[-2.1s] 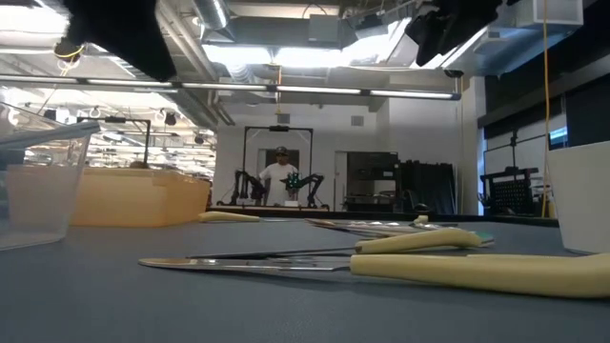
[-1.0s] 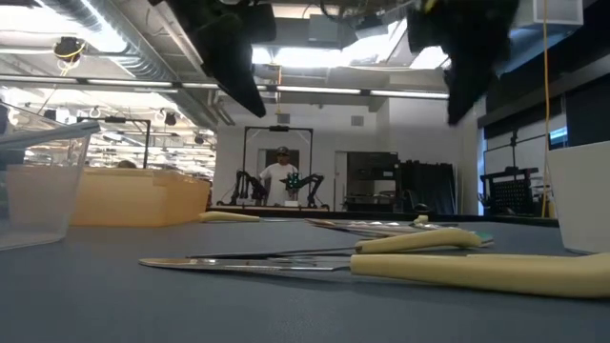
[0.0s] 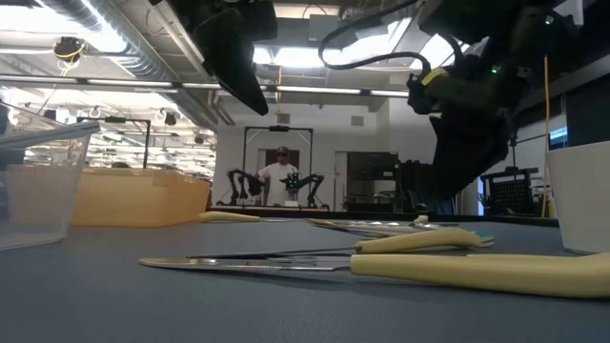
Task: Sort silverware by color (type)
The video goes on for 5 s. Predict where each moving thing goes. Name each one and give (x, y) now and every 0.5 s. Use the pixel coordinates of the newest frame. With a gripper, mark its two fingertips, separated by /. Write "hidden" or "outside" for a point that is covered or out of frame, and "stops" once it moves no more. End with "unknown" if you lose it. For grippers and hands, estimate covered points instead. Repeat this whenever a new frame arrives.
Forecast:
knife with teal patterned handle: (408, 232) (408, 232) (408, 232) (413, 230) (419, 230) (427, 228) (428, 216) (408, 198) (375, 183) (341, 168) (288, 100)
robot's left gripper: (266, 114)/(266, 112) (266, 113)/(266, 111) (266, 113)/(267, 111) (269, 111)/(269, 109) (269, 111)/(269, 109) (269, 111)/(269, 109) (273, 99)/(272, 95) (277, 95)/(277, 91) (280, 93)/(280, 89) (287, 87)/(288, 82) (289, 78)/(290, 71)
robot's right gripper: (430, 195)/(440, 200) (431, 220)/(443, 223) (430, 221)/(442, 223) (433, 240)/(445, 240) (437, 241)/(441, 240) (438, 239)/(439, 239) (444, 221)/(444, 221) (437, 200)/(436, 199) (424, 187)/(423, 187) (383, 164)/(382, 163) (323, 97)/(322, 96)

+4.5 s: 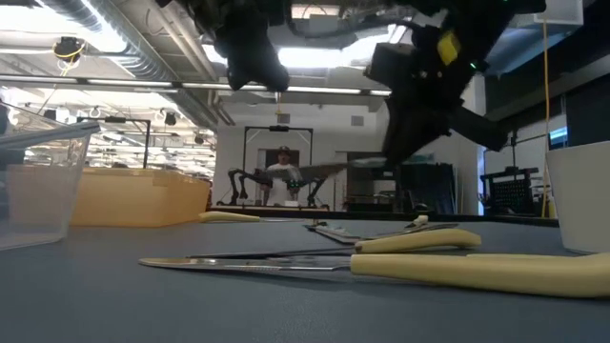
knife with teal patterned handle: (341, 168) (288, 100) (255, 59) (254, 56) (248, 47) (246, 46) (229, 57) (232, 62) (218, 56) (188, 44) (157, 32)
robot's left gripper: (287, 87)/(288, 82) (289, 78)/(290, 71) (288, 72)/(291, 64) (292, 64)/(294, 55) (291, 64)/(293, 55) (291, 64)/(293, 55) (291, 63)/(292, 61) (294, 64)/(295, 62) (294, 71)/(294, 69) (288, 80)/(288, 79) (226, 48)/(227, 47)
robot's right gripper: (383, 164)/(382, 163) (323, 97)/(322, 96) (305, 75)/(304, 74) (303, 74)/(302, 73) (298, 67)/(298, 66) (295, 61)/(295, 60) (295, 60)/(294, 60) (301, 74)/(294, 60) (315, 75)/(304, 57) (371, 89)/(359, 73) (397, 96)/(385, 83)

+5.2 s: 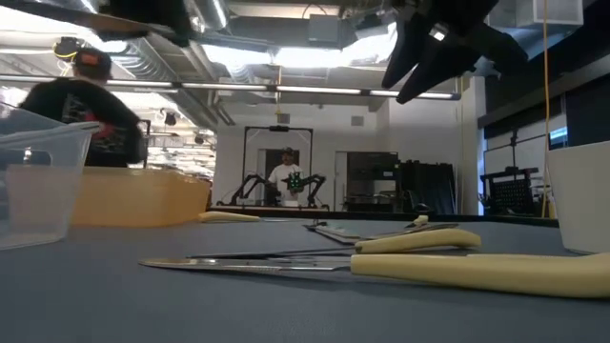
knife with teal patterned handle: (145, 27) (120, 37) (96, 47) (71, 57) hidden hidden hidden hidden hidden hidden hidden
robot's left gripper: (187, 40)/(188, 38) (124, 6)/(124, 3) (60, 67)/(60, 64) (50, 72)/(50, 70) (23, 74)/(23, 72) outside outside outside (102, 58)/(109, 42) (195, 76)/(200, 69) (269, 78)/(272, 72)
robot's right gripper: (397, 101)/(384, 89) (398, 105)/(384, 94) (395, 103)/(382, 92) (376, 87)/(363, 79) (380, 90)/(366, 82) (380, 90)/(367, 83) (380, 90)/(367, 83) (381, 91)/(367, 82) (387, 96)/(372, 87) (435, 109)/(416, 105) (437, 122)/(422, 123)

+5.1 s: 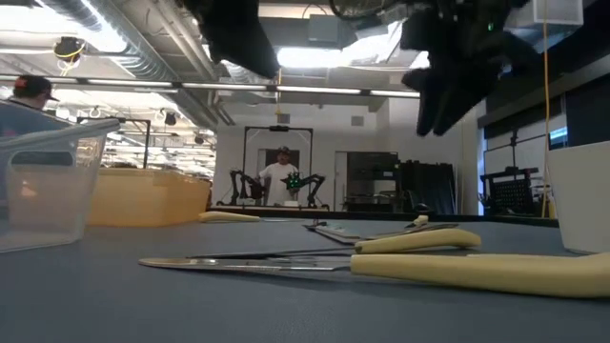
gold metal knife: (424, 229) (424, 229) (424, 229) (424, 229) (424, 229) (424, 229) (424, 229) (427, 229) (435, 230) (429, 224) (402, 189)
robot's left gripper: (276, 77)/(280, 70) (278, 84)/(282, 78) (279, 82)/(283, 76) (280, 82)/(284, 76) (280, 82)/(284, 76) (280, 82)/(284, 76) (280, 82)/(284, 76) (280, 82)/(284, 76) (280, 82)/(284, 76) (280, 82)/(284, 76) (275, 59)/(278, 51)
robot's right gripper: (435, 135)/(421, 136) (433, 174)/(418, 173) (436, 224)/(420, 220) (444, 240)/(427, 235) (449, 241)/(434, 237) (448, 232)/(434, 227) (456, 238)/(440, 233) (462, 249)/(447, 244) (457, 247)/(456, 247) (451, 234)/(450, 234) (422, 207)/(422, 207)

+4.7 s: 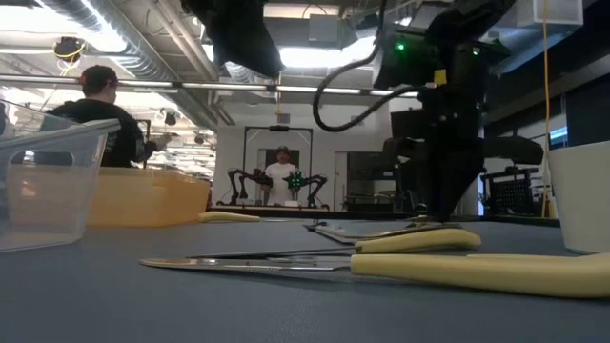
gold metal knife: (423, 219) (387, 169) (351, 119) (317, 71) (289, 31) (286, 17) (288, 9) (290, 4) (271, 3) (229, 8) (229, 13)
robot's left gripper: (278, 75)/(282, 69) (269, 45)/(273, 36) (274, 57)/(281, 44) (292, 55)/(300, 39) (295, 48)/(302, 30) (300, 30)/(307, 11) (300, 28)/(307, 8) (302, 25)/(308, 5) (302, 22)/(307, 5) (305, 14)/(306, 13) (304, 20)/(304, 19)
robot's right gripper: (437, 221)/(437, 221) (410, 192)/(410, 192) (365, 130)/(365, 130) (331, 81)/(330, 81) (297, 29)/(297, 29) (286, 7)/(286, 7) outside outside outside stops

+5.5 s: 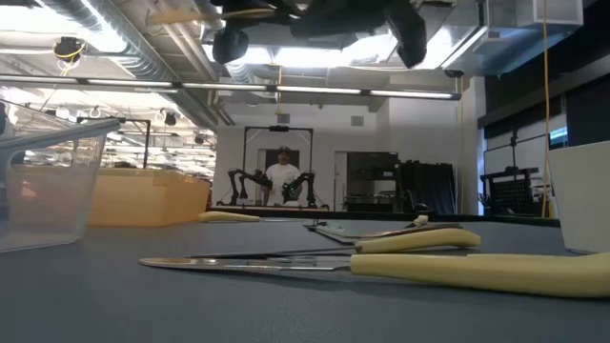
gold metal knife: (219, 15) (275, 26) (330, 37) (386, 48) (422, 82) (421, 84) (421, 84) (420, 87) (418, 90) (416, 93) (414, 95)
robot's left gripper: (300, 20)/(300, 18) (298, 24)/(298, 23) (314, 23)/(314, 21) outside (425, 9)/(425, 8) outside outside (430, 1)/outside outside (426, 6)/(430, 0) (423, 12)/outside
robot's right gripper: (295, 36)/(294, 36) (321, 75)/(321, 75) (382, 78)/(382, 78) (432, 17)/(432, 18) outside outside outside outside/(393, 4) outside stops

